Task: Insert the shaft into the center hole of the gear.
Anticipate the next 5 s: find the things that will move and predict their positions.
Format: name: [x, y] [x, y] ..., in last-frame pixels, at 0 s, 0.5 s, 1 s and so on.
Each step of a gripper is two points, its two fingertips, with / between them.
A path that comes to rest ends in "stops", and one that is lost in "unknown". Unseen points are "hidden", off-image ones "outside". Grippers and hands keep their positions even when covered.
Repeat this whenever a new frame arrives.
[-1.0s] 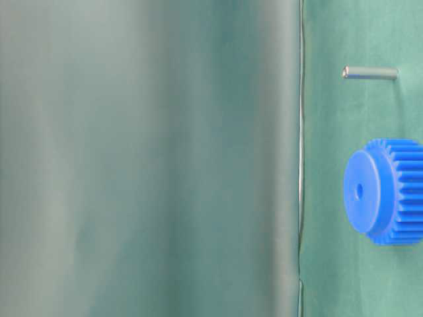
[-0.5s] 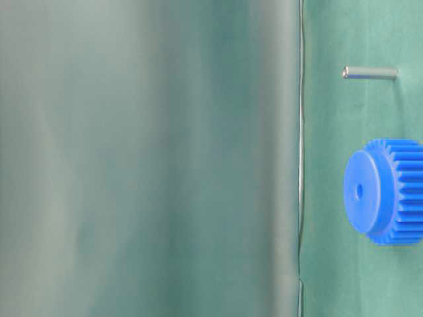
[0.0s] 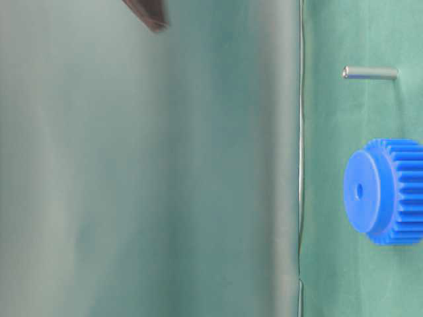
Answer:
metal shaft: [370, 73] [370, 73] [370, 73] [370, 73] [331, 72] [285, 70] [277, 140] [282, 184] [323, 189] [317, 191] [320, 192]
black robot gripper: [164, 28]/[157, 30] [300, 73]/[277, 79] [353, 73]/[327, 78] [358, 74]/[343, 78] [310, 75]/[304, 76] [263, 73]/[258, 74] [256, 141]/[252, 143] [261, 186]/[257, 187] [304, 195]/[299, 196] [297, 195]/[293, 197] [301, 196]/[297, 197]

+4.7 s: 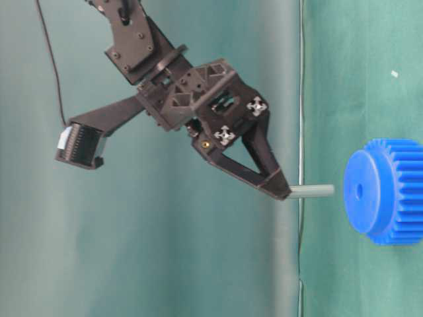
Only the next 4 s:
metal shaft: [307, 192] [331, 192] [355, 192] [371, 192] [374, 193] stops
black robot gripper: [287, 195]/[283, 197] [312, 196]/[308, 197] [338, 196]/[333, 197] [355, 197]/[346, 196] [359, 198]/[343, 194] [325, 199]/[312, 195] [243, 169]/[237, 169] [179, 93]/[174, 91] [160, 27]/[166, 7]

